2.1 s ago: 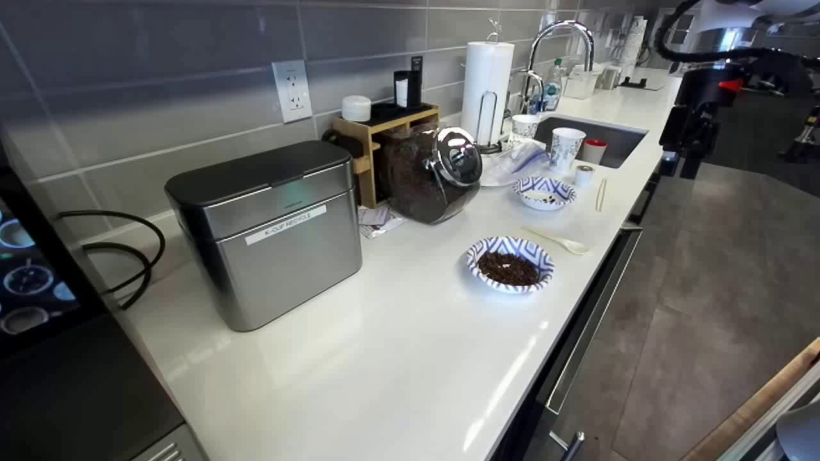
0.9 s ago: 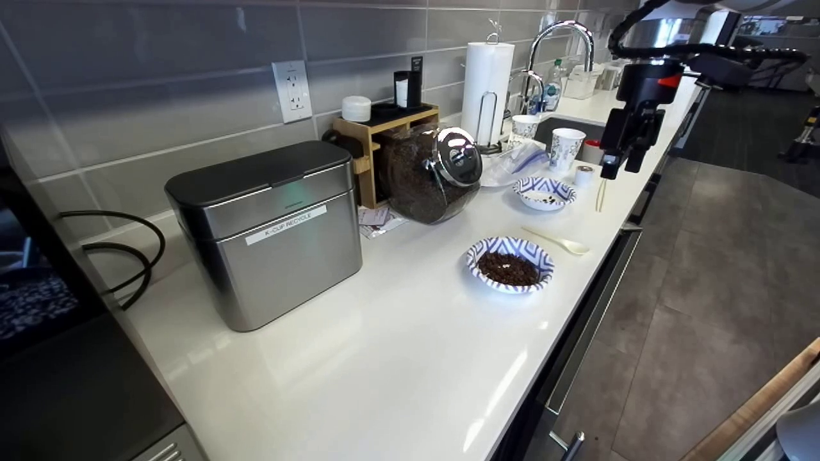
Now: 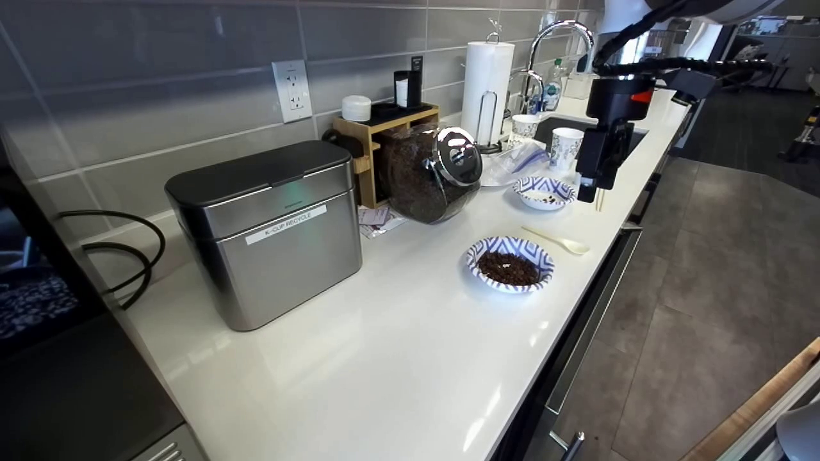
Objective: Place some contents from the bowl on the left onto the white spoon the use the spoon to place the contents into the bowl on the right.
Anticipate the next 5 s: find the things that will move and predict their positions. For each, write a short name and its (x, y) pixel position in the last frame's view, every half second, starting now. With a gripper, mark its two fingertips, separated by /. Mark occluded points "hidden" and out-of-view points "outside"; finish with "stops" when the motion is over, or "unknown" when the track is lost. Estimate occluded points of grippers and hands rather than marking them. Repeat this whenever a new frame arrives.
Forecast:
gripper: (603, 189)/(586, 201) (579, 190)/(561, 205) (560, 207)/(543, 226) (543, 223)/(527, 244) (532, 233)/(519, 258) (527, 238)/(513, 263) (520, 240)/(507, 265) (514, 244)/(502, 270) (509, 247)/(498, 272) (505, 248)/(495, 274) (500, 255)/(493, 273)

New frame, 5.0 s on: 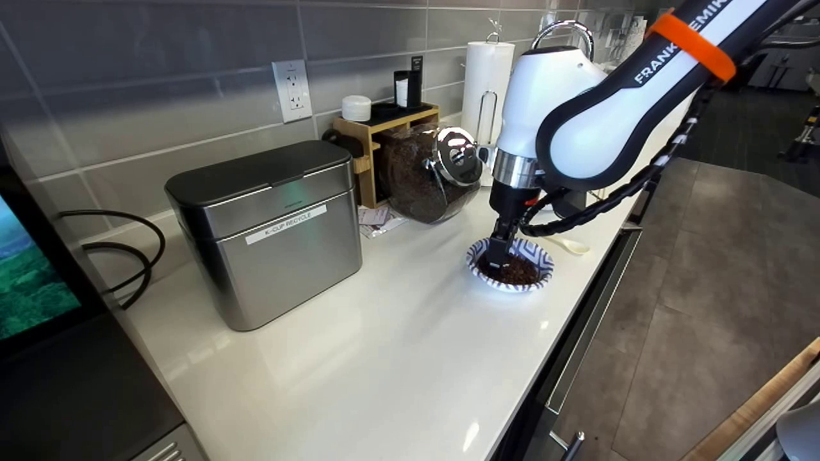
pinch of coffee beans: hidden hidden hidden hidden hidden (503, 249) (534, 238) (568, 229) (592, 233) stops
gripper: (500, 255)/(493, 273) (498, 258)/(492, 273) (494, 262)/(492, 268) (493, 263)/(492, 266) (493, 258)/(492, 261) (498, 245)/(496, 248) (536, 236)/(535, 238) (569, 224)/(568, 226) (594, 231)/(593, 234) stops

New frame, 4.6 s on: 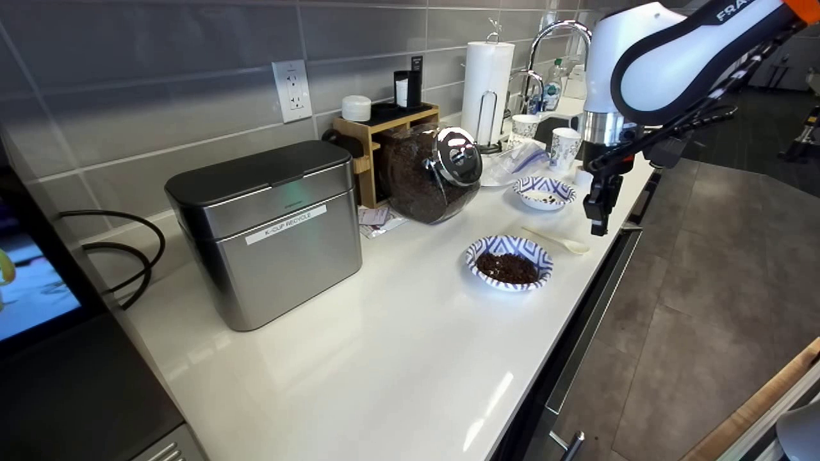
pinch of coffee beans: (598, 234) (595, 238) (590, 240) (585, 241) (580, 243) stops
gripper: (598, 231)/(597, 233) (594, 235)/(593, 238) (591, 238)/(589, 240) (584, 238)/(582, 240) (582, 240)/(580, 243) (577, 241)/(576, 243) stops

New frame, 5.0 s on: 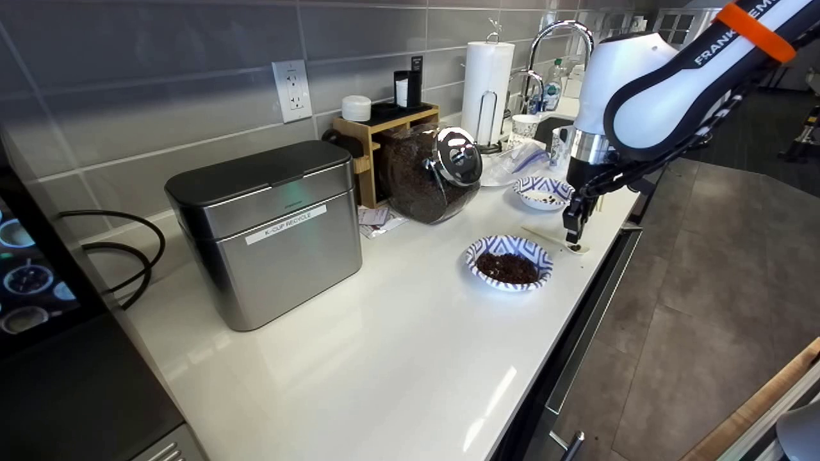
gripper: (573, 237)/(571, 241) (573, 221)/(561, 236) (570, 212)/(553, 232) (567, 212)/(550, 231) (558, 218)/(540, 235) (554, 222)/(537, 238) (553, 225)/(537, 238) (553, 230)/(540, 242) (551, 233)/(542, 242) stops

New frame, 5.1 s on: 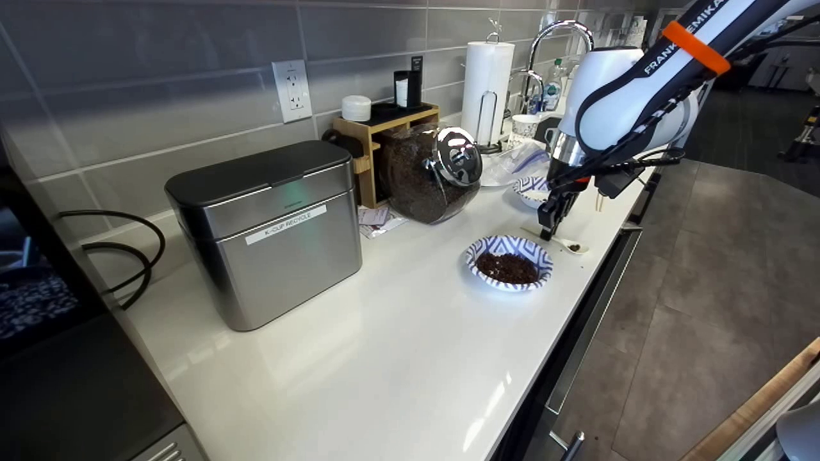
white plastic spoon: (557, 241) (557, 241) (558, 241) (563, 235) (570, 219) (578, 201) (589, 186) (585, 182) (574, 177) (563, 166) (556, 151)
pinch of coffee beans: (575, 247) (575, 247) (576, 247) (581, 241) (588, 226) (596, 208) (605, 193) (601, 190) (586, 186) (572, 175) (561, 164)
gripper: (547, 235)/(544, 238) (547, 235)/(544, 238) (549, 236)/(546, 238) (553, 232)/(550, 234) (558, 217)/(555, 219) (568, 199)/(565, 200) (582, 181)/(578, 182) (581, 179)/(577, 180) (572, 175)/(568, 176) (564, 161)/(559, 161) (554, 145)/(549, 145)

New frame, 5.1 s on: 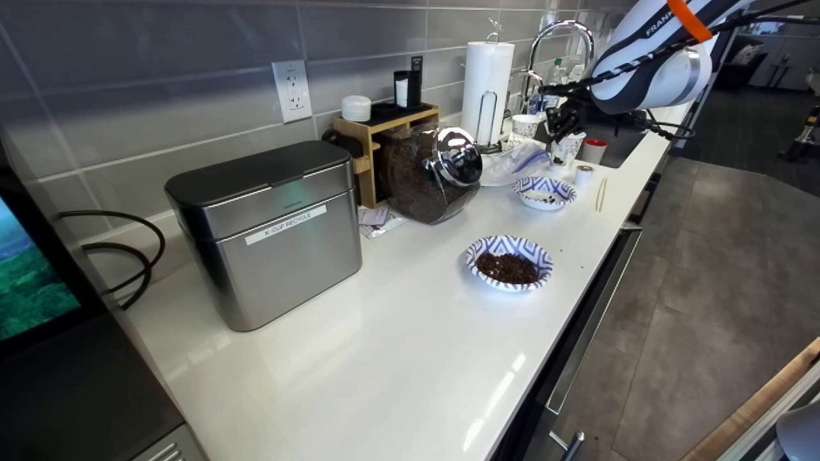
white plastic spoon: (555, 147) (557, 138) (559, 132) (561, 126) (563, 117) (564, 105) (565, 93) (569, 76) (575, 40) (574, 34) (561, 76)
pinch of coffee beans: (559, 161) (560, 159) (561, 157) (563, 155) (561, 162) (555, 179) (550, 195) stops
gripper: (553, 141)/(548, 141) (554, 135)/(550, 135) (560, 131)/(555, 130) (565, 124)/(560, 124) (562, 121)/(557, 121) (563, 112)/(558, 112) (564, 95)/(558, 95) (566, 82)/(560, 82) (575, 25)/(569, 25) (576, 22)/(570, 23) (556, 92)/(551, 92)

